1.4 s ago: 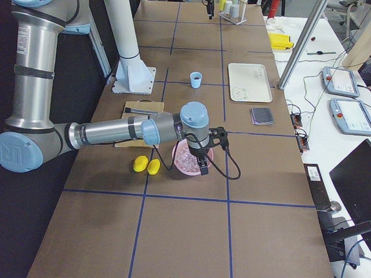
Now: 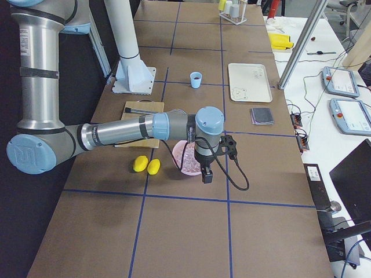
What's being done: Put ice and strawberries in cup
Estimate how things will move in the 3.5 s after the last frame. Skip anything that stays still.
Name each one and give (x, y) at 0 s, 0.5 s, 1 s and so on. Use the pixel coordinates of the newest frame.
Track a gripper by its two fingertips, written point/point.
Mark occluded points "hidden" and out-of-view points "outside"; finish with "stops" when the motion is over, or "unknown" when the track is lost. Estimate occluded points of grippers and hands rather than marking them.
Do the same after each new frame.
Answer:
left gripper: (208, 183)/(207, 181) (210, 184)/(209, 183) (212, 186)/(212, 184) (213, 188)/(212, 186) stops

